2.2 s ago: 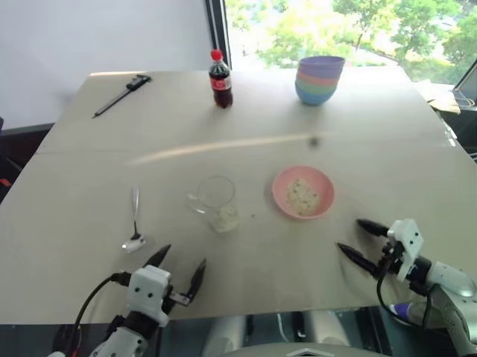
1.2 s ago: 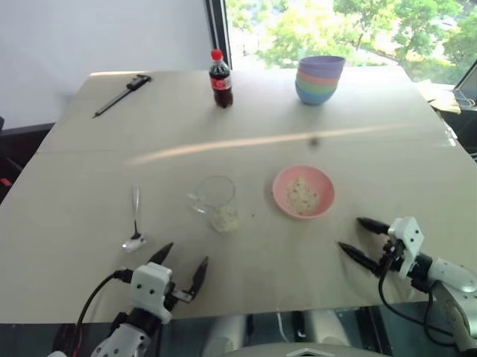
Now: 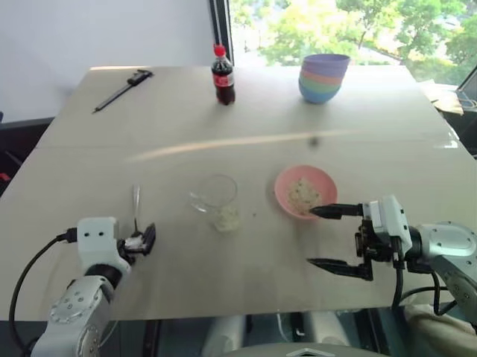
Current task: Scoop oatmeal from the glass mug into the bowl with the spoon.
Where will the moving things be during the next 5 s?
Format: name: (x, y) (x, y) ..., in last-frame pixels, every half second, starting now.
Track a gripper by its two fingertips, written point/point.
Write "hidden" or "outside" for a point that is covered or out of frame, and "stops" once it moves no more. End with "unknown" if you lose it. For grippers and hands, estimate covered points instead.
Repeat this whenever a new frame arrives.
metal spoon: (135, 222) (130, 219) (123, 216) (152, 171) (212, 115) (227, 120) (236, 126) (242, 130) (273, 129) (304, 128) (321, 125)
left gripper: (113, 226)/(154, 223) (118, 224)/(145, 222) (120, 221)/(130, 221) (150, 179)/(155, 181) (206, 123)/(211, 126) (215, 127)/(222, 134) (217, 131)/(226, 143) (210, 127)/(230, 150) (193, 154)/(212, 172) (175, 182)/(194, 194) (181, 188)/(194, 197)
right gripper: (309, 210)/(306, 260) (308, 208)/(304, 257) (307, 208)/(302, 256) (297, 159)/(287, 191) (280, 82)/(262, 89) (262, 89)/(247, 92) (252, 89)/(243, 91) (244, 88)/(241, 90) (282, 90)/(279, 93) (320, 93)/(317, 96) (340, 92)/(337, 95)

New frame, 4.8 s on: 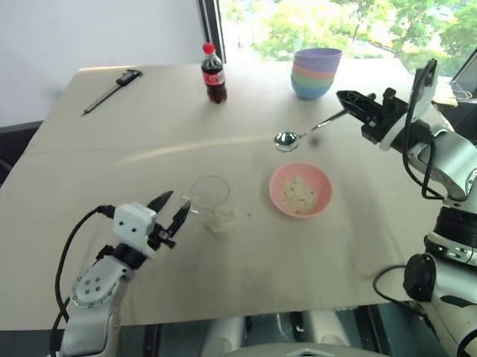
metal spoon: (320, 125) (323, 126) (301, 118) (258, 134) (236, 155) (232, 168) (242, 146) (258, 136) (271, 130) (285, 131) (301, 135)
glass mug: (212, 204) (211, 212) (214, 205) (217, 184) (223, 175) (225, 172) (228, 174) (231, 172) (240, 167) stops
left gripper: (173, 190)/(190, 201) (192, 185)/(199, 190) (198, 178)/(200, 183) (199, 156)/(203, 160) (206, 147)/(210, 151) (210, 146)/(214, 150) (211, 145)/(216, 149) (214, 143)/(219, 146) (220, 139)/(224, 142) stops
right gripper: (339, 91)/(336, 94) (342, 93)/(339, 96) (318, 77)/(315, 80) (258, 95)/(255, 99) (226, 125)/(223, 130) (222, 141)/(219, 145) (239, 112)/(236, 115) (260, 102)/(257, 105) (279, 97)/(276, 100) (298, 99)/(295, 102) (317, 104)/(315, 108)

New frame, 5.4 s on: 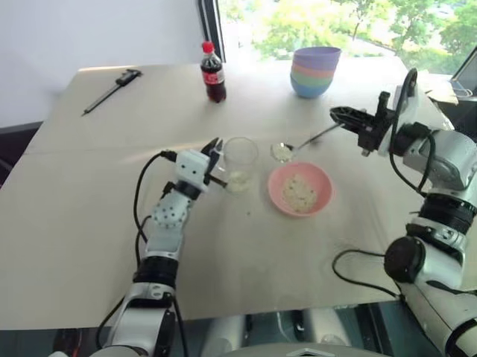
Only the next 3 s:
metal spoon: (314, 138) (315, 147) (312, 154) (291, 145) (244, 120) (240, 144) (235, 167)
glass mug: (238, 164) (235, 164) (233, 164) (228, 165) (227, 168) (225, 170) (224, 172)
left gripper: (218, 138)/(223, 140) (214, 138)/(219, 141) (211, 139)/(216, 142) (207, 144)/(212, 146) (204, 150)/(210, 152) (201, 154)/(210, 161) (198, 158)/(210, 169)
right gripper: (332, 109)/(330, 112) (324, 117)/(321, 122) (310, 122)/(307, 128) (287, 109)/(284, 114) (245, 77)/(241, 80) (245, 76)/(238, 79) (245, 75)/(234, 78)

